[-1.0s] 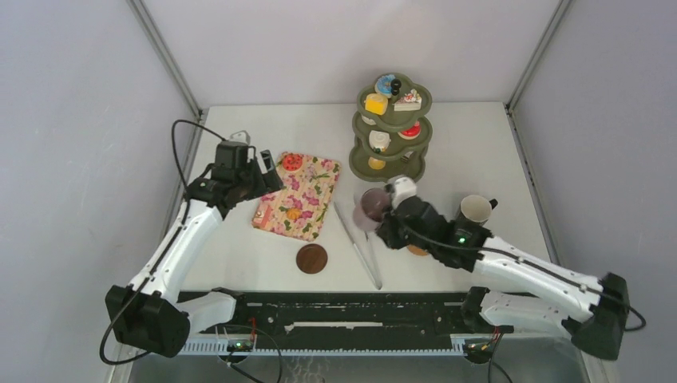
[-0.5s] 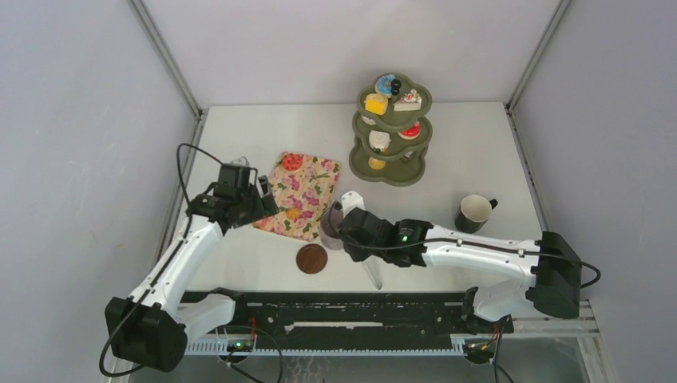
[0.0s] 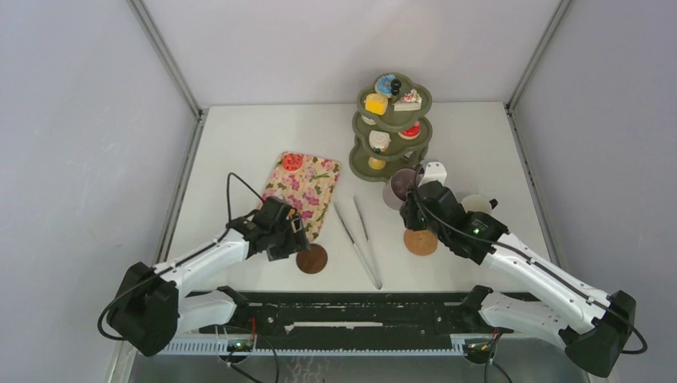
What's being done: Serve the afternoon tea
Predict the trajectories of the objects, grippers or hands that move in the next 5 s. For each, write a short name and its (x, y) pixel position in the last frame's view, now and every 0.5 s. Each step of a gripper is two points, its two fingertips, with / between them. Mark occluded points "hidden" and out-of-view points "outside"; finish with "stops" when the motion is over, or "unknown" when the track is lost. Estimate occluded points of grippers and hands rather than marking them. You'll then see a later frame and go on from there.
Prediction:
purple mug: (401, 189) (404, 195) (365, 222) (330, 251) stops
dark brown wooden coaster: (311, 258) (328, 259) (332, 259) hidden (332, 259) stops
robot's left gripper: (289, 254)/(310, 247) (316, 254)/(335, 249) (291, 216)/(312, 206) (260, 205)/(282, 193) (260, 206)/(282, 194) (261, 206)/(283, 194) (263, 206)/(285, 195) (266, 205)/(288, 193) stops
robot's right gripper: (403, 211)/(407, 211) (408, 217)/(412, 216) (374, 245)/(377, 243) (345, 270)/(348, 268) (343, 270)/(346, 267) (336, 275)/(350, 261) (379, 228)/(401, 221) (473, 203)/(491, 219) (493, 199)/(504, 219) (488, 200)/(497, 217) (486, 206)/(490, 213)

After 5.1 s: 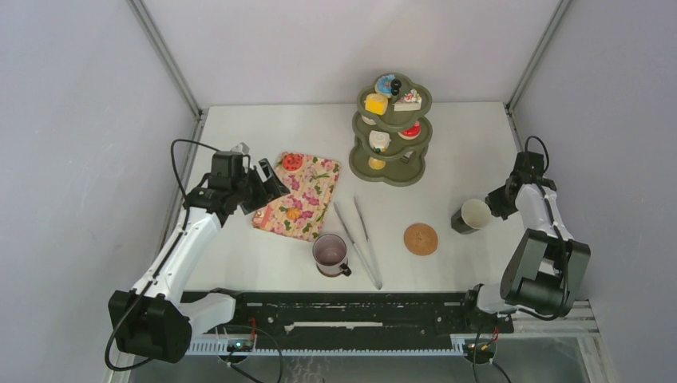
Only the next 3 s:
black mug with white interior: (471, 216) (462, 214) (439, 217) (430, 227) stops
robot's left gripper: (267, 202)/(288, 191) (267, 201)/(288, 190) (267, 202)/(289, 191) (267, 202)/(289, 191) (267, 202)/(289, 191) (267, 202)/(288, 191) (261, 187)/(284, 178)
robot's right gripper: (488, 208)/(489, 210) (482, 199)/(485, 202) (443, 203)/(446, 204) (435, 210)/(438, 211) (431, 210)/(434, 211) (423, 199)/(446, 206) (461, 148)/(490, 160)

